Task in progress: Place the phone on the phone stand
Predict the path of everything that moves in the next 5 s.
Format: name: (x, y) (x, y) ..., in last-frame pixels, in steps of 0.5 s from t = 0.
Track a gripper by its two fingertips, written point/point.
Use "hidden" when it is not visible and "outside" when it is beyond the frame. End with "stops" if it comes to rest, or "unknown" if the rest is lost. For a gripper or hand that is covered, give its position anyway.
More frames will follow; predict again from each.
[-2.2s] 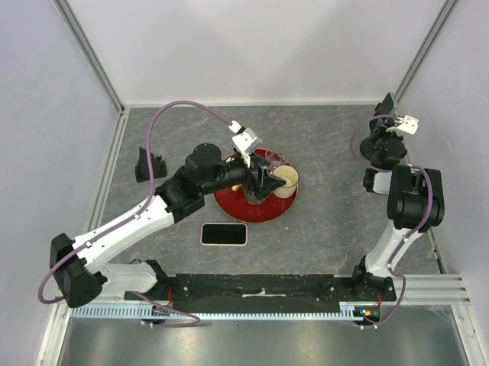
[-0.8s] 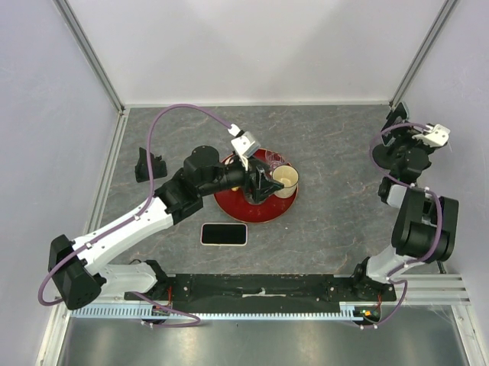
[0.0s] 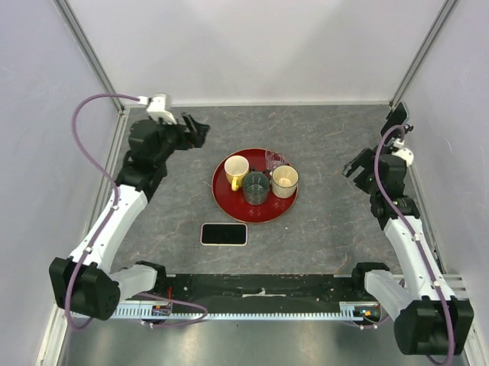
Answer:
black folding phone stand: (151, 166) (151, 166) (151, 166) (154, 157) (160, 147) (221, 148) (247, 179) (259, 189) (334, 190) (384, 183) (381, 177)
robot's left gripper: (186, 126)/(207, 125) (118, 147)/(133, 131) (136, 152)/(143, 147) (142, 151)/(142, 151) (148, 129)/(148, 129) (209, 133)/(209, 133) (239, 169)/(239, 169) (242, 175)/(242, 175) (213, 125)/(223, 136) (199, 118)/(207, 123) (199, 117)/(207, 123)
robot's right gripper: (347, 165)/(368, 179) (298, 167)/(321, 171) (292, 171)/(314, 172) (295, 171)/(316, 172) (288, 187)/(310, 187) (264, 195)/(277, 183) (245, 193)/(256, 175) (243, 185)/(243, 184) (349, 180)/(349, 180) (375, 174)/(375, 174) (400, 162)/(400, 162)

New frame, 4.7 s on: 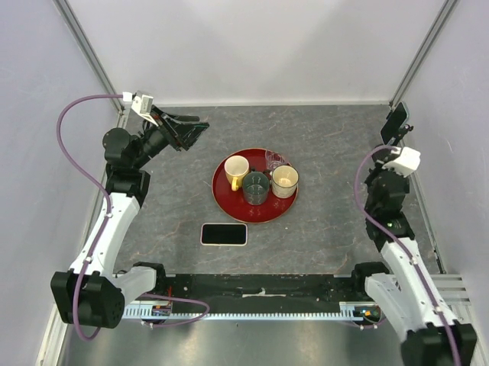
black folding phone stand: (381, 175) (381, 178) (384, 183) (393, 176) (397, 172) (397, 178) stops
robot's left gripper: (199, 117)/(207, 122) (200, 117)/(207, 123) (200, 118)/(206, 123) (198, 116)/(203, 120) (198, 116)/(202, 120) (197, 116)/(201, 120) (197, 115)/(200, 119) (190, 114)/(195, 118) (171, 119)/(184, 115) (138, 132)/(153, 118) (138, 130)/(152, 116)
robot's right gripper: (382, 163)/(382, 163) (391, 169)/(391, 169) (391, 176)/(391, 176) (403, 167)/(403, 167) (405, 166)/(405, 166) (398, 169)/(402, 173) (397, 173)/(407, 182) (400, 174)/(419, 194) (245, 191)/(266, 171) (209, 238)/(209, 212) (212, 236)/(212, 213)

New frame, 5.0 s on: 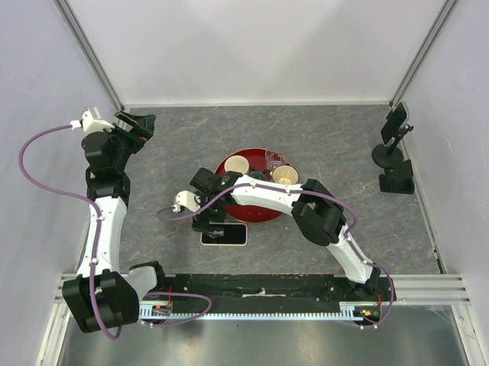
black phone with cream case: (224, 234) (224, 234) (224, 235) (224, 237) (225, 239) (227, 242) (239, 229) (292, 212) (308, 213) stops
robot's left gripper: (138, 130)/(152, 116) (138, 127)/(151, 114) (139, 128)/(151, 114) (140, 128)/(152, 114) (140, 128)/(152, 115) (140, 128)/(152, 115) (141, 128)/(154, 115) (153, 128)/(163, 118) (157, 127)/(168, 118) stops
robot's right gripper: (213, 236)/(213, 214) (212, 242)/(214, 221) (211, 248)/(215, 225) (212, 249)/(216, 228) (211, 249)/(217, 229) (211, 241)/(224, 222) (231, 229)/(251, 219) (282, 208)/(304, 210) (311, 203)/(327, 212) (310, 204)/(333, 215) (304, 189)/(327, 201)

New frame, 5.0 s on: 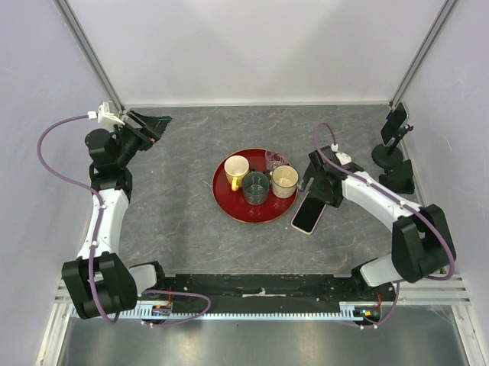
black phone with cream case: (309, 213) (309, 213) (309, 213) (307, 211) (331, 204) (398, 178) (417, 164) (412, 160) (410, 160) stops
robot's right gripper: (304, 191)/(327, 202) (304, 201)/(327, 211) (302, 203)/(323, 214) (307, 207)/(317, 214) (325, 197)/(340, 210) (394, 166)/(404, 185) (414, 156)/(420, 175) (411, 156)/(416, 174) (414, 155)/(418, 173) (411, 157)/(415, 174) (411, 158)/(414, 176)

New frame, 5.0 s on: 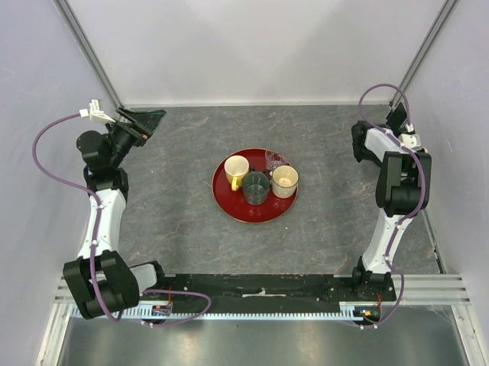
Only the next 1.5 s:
robot's left gripper: (156, 119)/(163, 111) (156, 119)/(163, 111) (157, 122)/(164, 113) (176, 123)/(185, 117)
robot's right gripper: (411, 159)/(414, 176) (407, 158)/(412, 179) (394, 163)/(406, 183) (328, 177)/(350, 186)

